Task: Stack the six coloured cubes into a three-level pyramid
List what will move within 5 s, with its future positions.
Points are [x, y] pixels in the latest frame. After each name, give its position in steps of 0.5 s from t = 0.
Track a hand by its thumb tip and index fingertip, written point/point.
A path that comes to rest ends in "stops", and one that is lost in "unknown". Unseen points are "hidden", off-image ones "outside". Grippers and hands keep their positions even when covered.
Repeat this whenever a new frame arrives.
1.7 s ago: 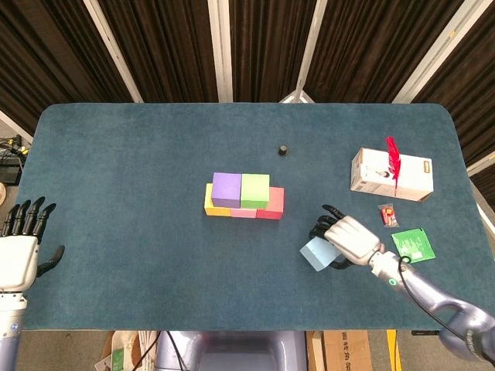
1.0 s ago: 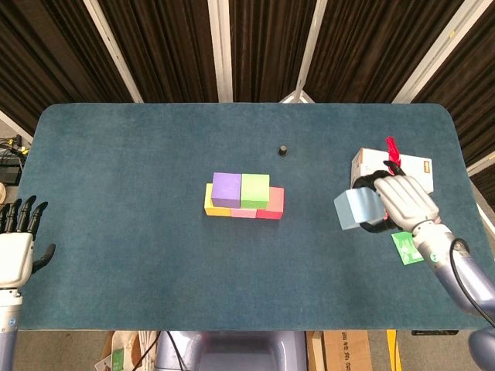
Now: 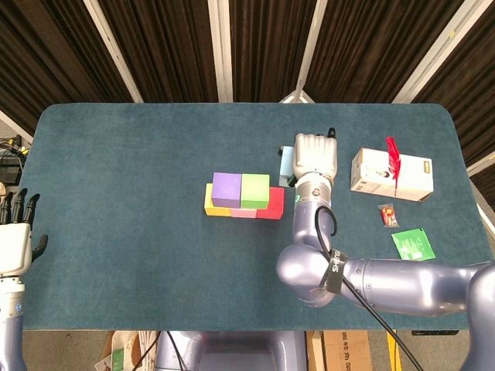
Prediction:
light blue cube: [297, 167] [295, 171] [290, 179] [276, 175] [260, 177] [250, 179] [240, 179] stops
left robot hand: [45, 236]/[38, 195] [48, 234]/[37, 190] [54, 232]/[40, 188] [59, 232]/[46, 188] [57, 229]/[42, 187] [54, 229]/[38, 185] [53, 229]/[38, 185] [51, 228]/[35, 185] stops
right robot hand: [290, 182]/[295, 148] [288, 188]/[293, 152] [284, 194]/[287, 157] [269, 190]/[274, 154] [255, 192]/[260, 155] [244, 193]/[250, 157] [234, 193]/[239, 157] stops

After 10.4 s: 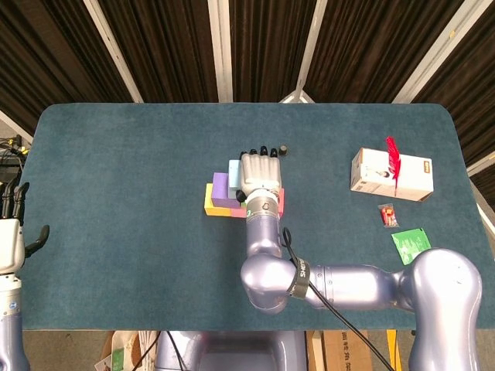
left robot hand: [46, 226]/[28, 183] [46, 226]/[27, 183] [46, 226]/[27, 182] [48, 226]/[29, 182] [51, 227]/[34, 184] [54, 230]/[39, 187] [51, 232]/[35, 188] [51, 235]/[35, 190] [56, 237]/[42, 192] [63, 239]/[54, 196] [64, 240]/[54, 196]
right robot hand: [239, 195]/[242, 155] [241, 194]/[244, 153] [241, 196]/[245, 153] [244, 196]/[248, 152] [250, 194]/[254, 147] [271, 190]/[274, 139] [308, 197]/[310, 145] [362, 229]/[366, 181] [403, 260]/[410, 217] [415, 268]/[422, 224] [419, 270]/[427, 225]

